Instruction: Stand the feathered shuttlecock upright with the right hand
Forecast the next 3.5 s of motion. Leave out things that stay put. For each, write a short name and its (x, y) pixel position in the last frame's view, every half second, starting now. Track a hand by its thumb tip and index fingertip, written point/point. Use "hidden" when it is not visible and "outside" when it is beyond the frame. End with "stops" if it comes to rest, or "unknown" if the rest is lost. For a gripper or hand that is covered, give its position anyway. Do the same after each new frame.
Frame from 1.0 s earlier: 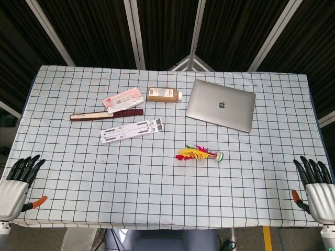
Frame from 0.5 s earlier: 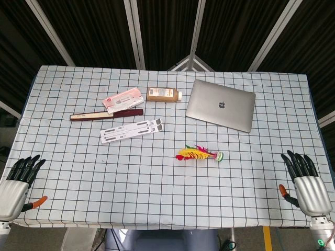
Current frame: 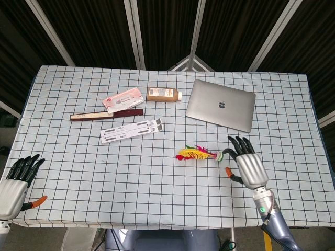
colorful feathered shuttlecock: (200, 154) (200, 154) (200, 154) (200, 154) (200, 155) (205, 155) (222, 150) (231, 150)
right robot hand: (227, 168)/(223, 152) (193, 165)/(191, 155) (186, 158)/(186, 150) (184, 158)/(186, 154) (185, 155)/(185, 152) (196, 150)/(196, 148) (230, 146)/(233, 137) (244, 153)/(250, 124)

